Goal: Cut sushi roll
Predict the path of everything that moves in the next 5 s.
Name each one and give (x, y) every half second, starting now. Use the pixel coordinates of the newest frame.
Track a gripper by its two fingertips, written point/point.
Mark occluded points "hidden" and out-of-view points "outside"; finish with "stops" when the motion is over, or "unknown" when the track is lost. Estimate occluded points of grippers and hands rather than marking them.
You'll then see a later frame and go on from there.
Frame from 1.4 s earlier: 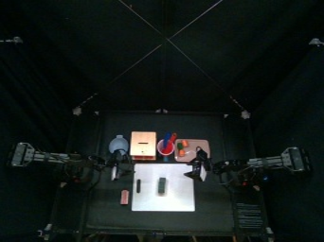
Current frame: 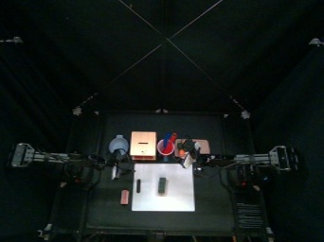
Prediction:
red plastic knife: (170, 143) (170, 143) (170, 143) (170, 144) (171, 146) (171, 150) (170, 162) (169, 166) (167, 168) (166, 171) (166, 174)
robot's left gripper: (135, 162)/(134, 173) (134, 163)/(133, 174) (133, 164)/(132, 175) (132, 164)/(131, 175) (132, 164)/(131, 174) (132, 162)/(132, 172) (135, 161)/(134, 172) (147, 166)/(146, 177) (155, 168)/(153, 178) (155, 172)/(154, 177) (153, 181)/(152, 186)
robot's right gripper: (174, 157)/(179, 147) (179, 150)/(185, 142) (173, 141)/(179, 135) (170, 139)/(175, 134) (171, 139)/(173, 138) (179, 144)/(180, 142) (182, 162)/(182, 159) (176, 169)/(176, 166) (175, 169)/(175, 166) (175, 171)/(175, 168) (176, 182)/(176, 179)

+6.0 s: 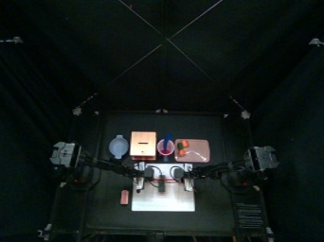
red plastic knife: (165, 180) (168, 179) (168, 183) (168, 184) (167, 188) (167, 191) (168, 194) (168, 193) (172, 192) (180, 194) (191, 191)
dark green sushi piece: (161, 191) (161, 191) (162, 192) (163, 193) (162, 195) (162, 197) stops
robot's left gripper: (154, 177)/(153, 183) (155, 179)/(154, 184) (155, 184)/(154, 190) (155, 186)/(153, 191) (154, 189)/(153, 194) (155, 191)/(153, 196) (155, 195)/(153, 201) (155, 194)/(153, 200) (157, 190)/(155, 196) (165, 185)/(161, 198) (163, 185)/(158, 197)
robot's right gripper: (177, 183)/(177, 181) (178, 182)/(177, 180) (178, 186)/(178, 184) (178, 186)/(178, 184) (177, 191)/(177, 190) (178, 192)/(178, 190) (179, 196)/(179, 194) (179, 197)/(178, 195) (182, 194)/(182, 192) (192, 191)/(191, 189) (206, 195)/(206, 194)

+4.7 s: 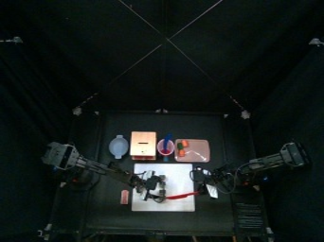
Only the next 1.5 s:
red plastic knife: (183, 196) (196, 189) (188, 180) (187, 185)
robot's left gripper: (164, 185)/(160, 197) (162, 185)/(158, 197) (157, 184)/(152, 197) (148, 178)/(144, 191)
robot's right gripper: (197, 194)/(197, 192) (207, 189)/(207, 188) (195, 187)/(197, 186) (193, 196)/(200, 193)

